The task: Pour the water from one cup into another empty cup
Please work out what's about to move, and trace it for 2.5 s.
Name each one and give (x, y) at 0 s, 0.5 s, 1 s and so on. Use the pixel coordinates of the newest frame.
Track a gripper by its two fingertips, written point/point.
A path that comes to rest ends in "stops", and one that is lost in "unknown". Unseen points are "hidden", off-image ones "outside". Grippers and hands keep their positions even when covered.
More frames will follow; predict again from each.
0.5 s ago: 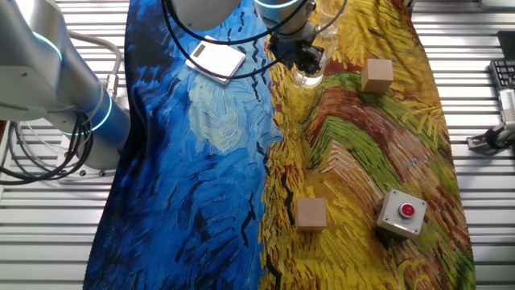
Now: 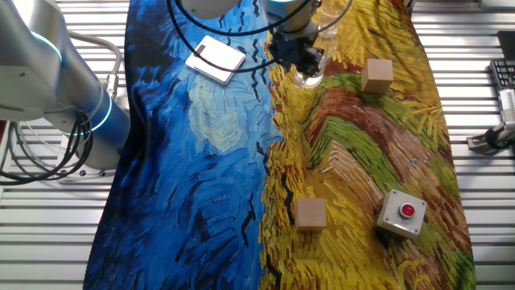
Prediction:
gripper: (290, 71)/(305, 77) (288, 72)/(303, 78) (298, 69)/(313, 76) (324, 56)/(340, 63) (331, 51)/(339, 56) (334, 43)/(341, 48)

